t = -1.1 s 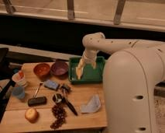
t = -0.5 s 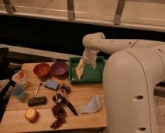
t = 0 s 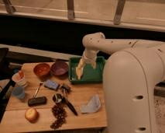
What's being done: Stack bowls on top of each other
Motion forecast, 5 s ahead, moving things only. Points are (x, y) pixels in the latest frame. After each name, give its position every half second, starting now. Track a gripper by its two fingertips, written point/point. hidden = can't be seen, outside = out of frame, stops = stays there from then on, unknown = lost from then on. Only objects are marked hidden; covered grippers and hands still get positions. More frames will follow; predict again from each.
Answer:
robot's right gripper: (80, 68)/(95, 67) (80, 68)/(95, 67) (80, 68)/(95, 67) (77, 67)/(91, 64) (63, 62)/(76, 58) (48, 64)/(61, 59) (43, 68)/(56, 61) (40, 70)/(53, 63) (34, 71)/(47, 65) (31, 75)/(42, 68) (32, 76)/(43, 70)

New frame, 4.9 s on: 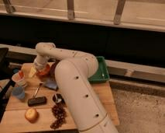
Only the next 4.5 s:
red bowl: (42, 70) (42, 70) (42, 70) (43, 70) (44, 68) (50, 62) (60, 62) (63, 65) (63, 68) (62, 69)
robot's right gripper: (32, 76)/(43, 70) (34, 76)/(44, 72) (38, 76)/(41, 75) (40, 74)/(40, 73) (39, 66)/(39, 66) (43, 61)/(44, 60) (55, 61)/(56, 61) (56, 65)/(60, 63) (51, 67)/(63, 64) (50, 67)/(64, 63)

